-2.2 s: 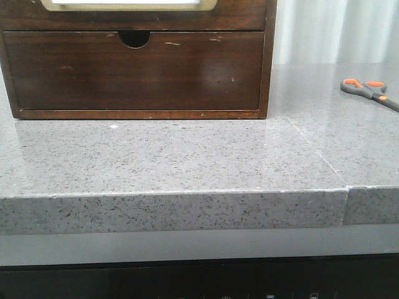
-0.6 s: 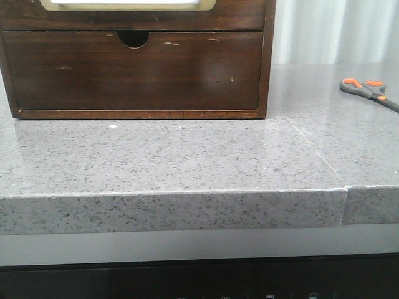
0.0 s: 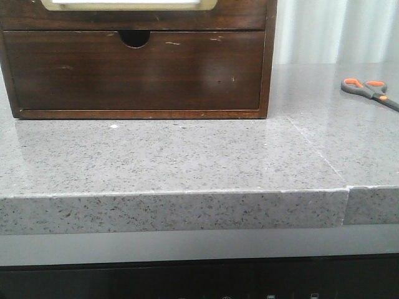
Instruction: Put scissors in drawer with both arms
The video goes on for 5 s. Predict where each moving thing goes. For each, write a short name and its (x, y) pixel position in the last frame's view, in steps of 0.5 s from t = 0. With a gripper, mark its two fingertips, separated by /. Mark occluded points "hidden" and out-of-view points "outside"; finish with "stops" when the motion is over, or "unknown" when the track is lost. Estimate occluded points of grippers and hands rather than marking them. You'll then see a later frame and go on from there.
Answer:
wooden drawer with white handle: (133, 14) (133, 14) (133, 14) (133, 14) (133, 14) (133, 14) (135, 14) (139, 15) (145, 18) (146, 23) (147, 27)
left gripper: outside outside outside outside outside (79, 25)/(72, 19) (73, 14)/(66, 3) (60, 12)/(55, 1) outside outside outside

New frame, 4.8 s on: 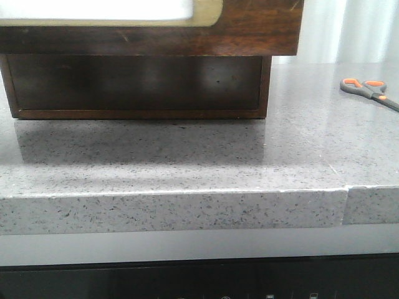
right gripper: outside outside outside outside outside (384, 107)/(378, 102) (393, 108)/(388, 103) outside outside outside outside

